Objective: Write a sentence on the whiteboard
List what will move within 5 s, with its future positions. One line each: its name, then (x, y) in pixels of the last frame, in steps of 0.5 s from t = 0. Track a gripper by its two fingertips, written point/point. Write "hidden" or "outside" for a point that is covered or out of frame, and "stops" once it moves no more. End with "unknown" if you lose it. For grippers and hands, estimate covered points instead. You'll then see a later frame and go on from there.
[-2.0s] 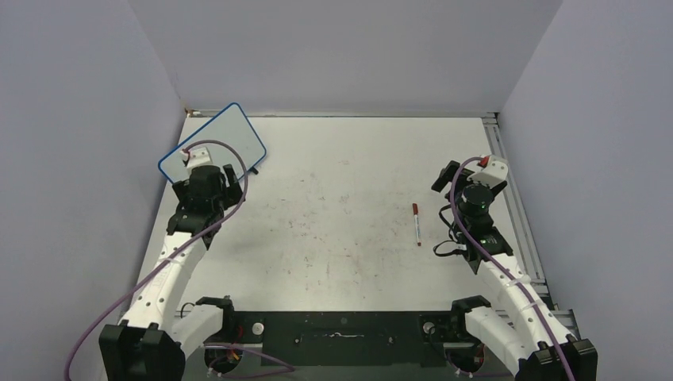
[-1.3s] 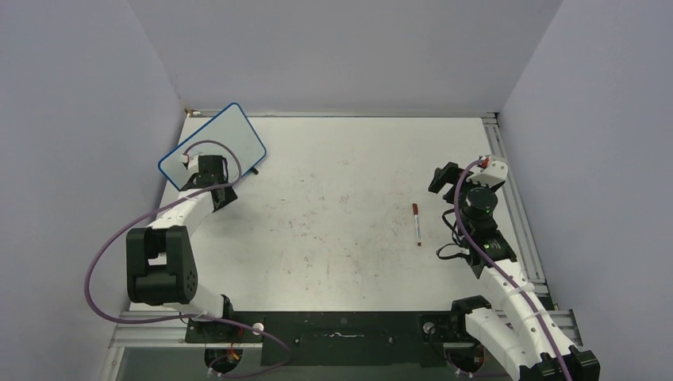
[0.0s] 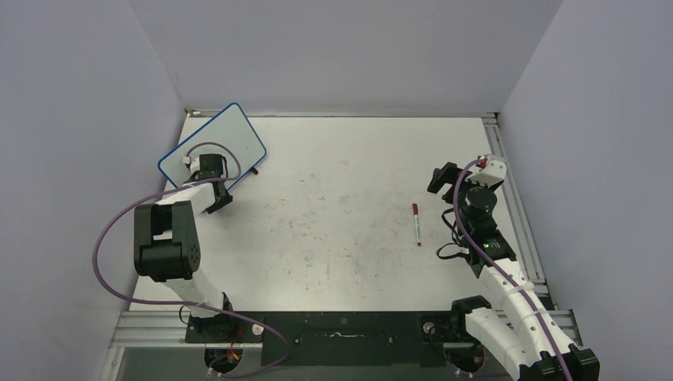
blue-framed whiteboard: (212, 157) (212, 156) (212, 154) (214, 152) (230, 149) (244, 148) (251, 147) stops
robot's left gripper: (213, 207)/(220, 204) (214, 207)/(220, 204) (214, 205)/(217, 203) (216, 203)/(220, 202) (229, 199)/(233, 198) (249, 198)/(252, 197) (250, 200)/(260, 200) (237, 196)/(260, 193) (208, 193)/(234, 181) (198, 197)/(224, 182) (193, 197)/(220, 181)
robot's right gripper: (436, 170)/(467, 178) (436, 170)/(467, 179) (436, 170)/(467, 179) (436, 170)/(467, 179) (436, 170)/(467, 178) (436, 170)/(467, 178) (423, 173)/(454, 176) (360, 180)/(386, 170) (307, 172)/(321, 163) (292, 174)/(302, 165) (283, 173)/(291, 164)

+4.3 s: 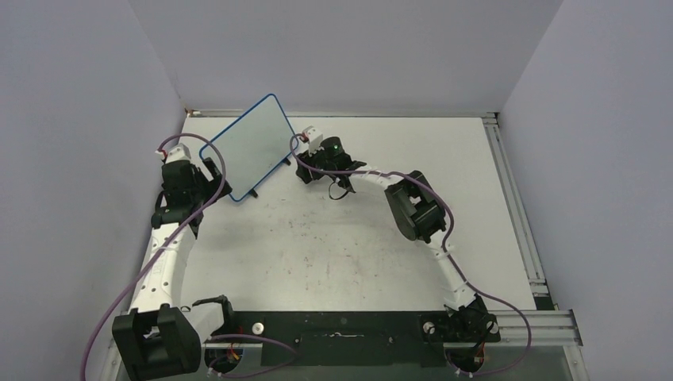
blue-framed whiteboard: (251, 147) (250, 147) (249, 147) (248, 147) (249, 148) (250, 149) (259, 156) (277, 170) (289, 184) (292, 192) (292, 192)
robot's left gripper: (200, 196)/(225, 182) (195, 197)/(221, 181) (191, 197)/(218, 181) (189, 197)/(216, 181) (189, 197)/(217, 181) (189, 197)/(217, 180) (186, 195)/(214, 178) (185, 191)/(215, 174) (211, 183)/(240, 174) (217, 181)/(247, 175) (232, 135)/(266, 138)
robot's right gripper: (296, 174)/(308, 165) (285, 173)/(294, 165) (282, 171)/(288, 164) (280, 168)/(291, 158) (278, 168)/(285, 161) (282, 165)/(285, 162) (293, 175)/(296, 171) (312, 188)/(315, 185) (326, 208)/(330, 204) (328, 219)/(346, 202) (380, 200)/(405, 197)

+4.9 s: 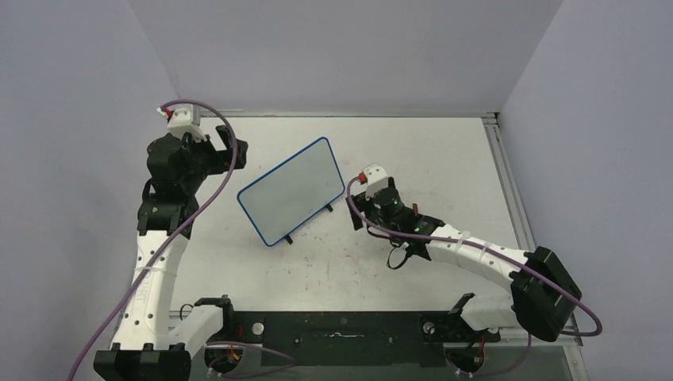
white marker pen: (416, 225) (416, 225) (416, 225) (414, 224) (397, 215) (372, 249) (363, 270) (359, 275) (360, 260) (366, 255) (367, 253)
red marker cap: (414, 208) hidden hidden hidden (388, 195) (356, 233) hidden hidden hidden hidden hidden
robot's left gripper: (212, 146)/(246, 143) (243, 148)/(276, 157) (244, 151)/(277, 160) (244, 151)/(277, 161) (272, 160)/(301, 180) (335, 231)/(344, 270) (338, 250)/(342, 288) (342, 272)/(342, 279) (336, 263)/(337, 268) stops
robot's right gripper: (352, 210)/(377, 198) (418, 211)/(433, 213) (414, 224)/(424, 225) (412, 226)/(416, 226) (395, 217)/(399, 216) (371, 248)/(374, 246) (361, 277)/(363, 275) (357, 283)/(359, 280) (357, 266)/(370, 253) (353, 260)/(360, 253) (349, 265)/(353, 261)

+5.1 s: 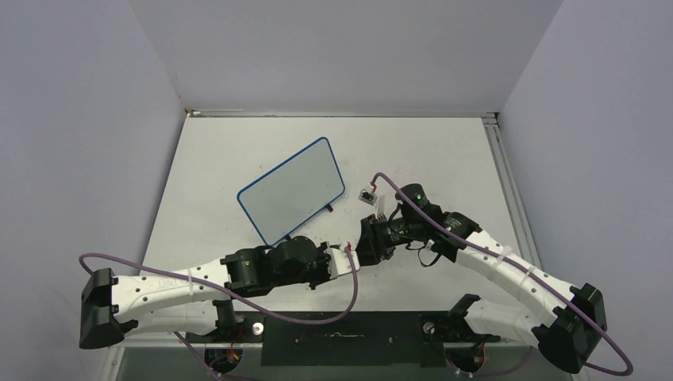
white marker pen: (367, 253) (368, 252) (374, 245) (402, 223) (425, 205) (443, 192) (444, 187) (429, 181) (380, 191) (321, 210) (283, 209)
robot's left gripper: (340, 263)/(342, 268) (341, 262)/(343, 267) (346, 249)/(348, 255) (332, 246)/(335, 251) (377, 225)/(381, 228) (371, 226)/(380, 232) (363, 211)/(388, 227) (306, 179)/(335, 193) (220, 180)/(251, 178) (230, 197)/(249, 195) (235, 196)/(245, 196)
robot's right gripper: (349, 265)/(353, 261) (352, 263)/(354, 262) (367, 247)/(369, 244) (388, 229)/(391, 226) (427, 188)/(432, 187) (439, 186)/(444, 186) (441, 186)/(447, 186) (424, 181)/(429, 180) (376, 192)/(380, 190) (317, 210)/(320, 207) (278, 211)/(282, 208)

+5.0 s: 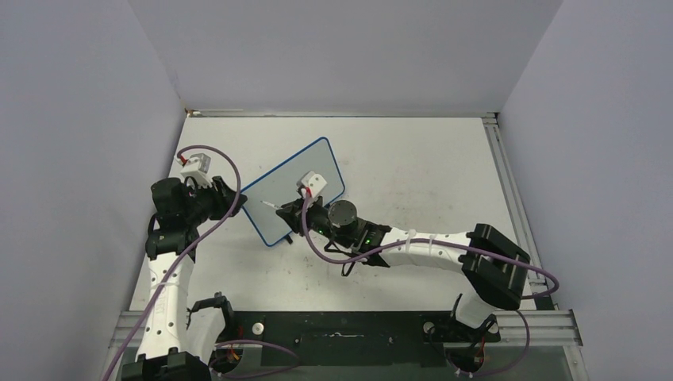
white marker pen: (281, 208) (272, 206) (269, 205) (267, 204) (264, 204) (264, 207) (265, 208) (265, 206) stops
robot's right gripper: (277, 211)/(281, 208) (269, 210)/(272, 206) (264, 207)/(268, 203) (263, 207)/(267, 203) (260, 204)/(263, 201) (261, 205)/(264, 202) (265, 218)/(269, 215) (269, 213)/(272, 210) (261, 205)/(265, 202) stops

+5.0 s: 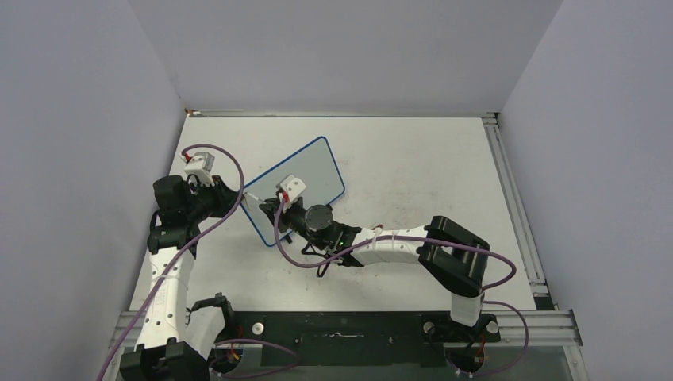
white marker pen: (264, 202) (269, 205) (268, 207) (269, 210) (270, 212) (270, 216) (269, 223) (267, 226) (269, 219) (274, 207) (273, 208)
robot's right gripper: (261, 204)/(265, 200) (267, 207)/(271, 203) (265, 210)/(268, 207) (261, 215)/(264, 212) (267, 214)/(271, 210) (268, 217)/(272, 213) (265, 223)/(269, 219) (262, 228)/(266, 225) (265, 224)/(268, 220) (271, 210)/(275, 207) (270, 212)/(274, 208)

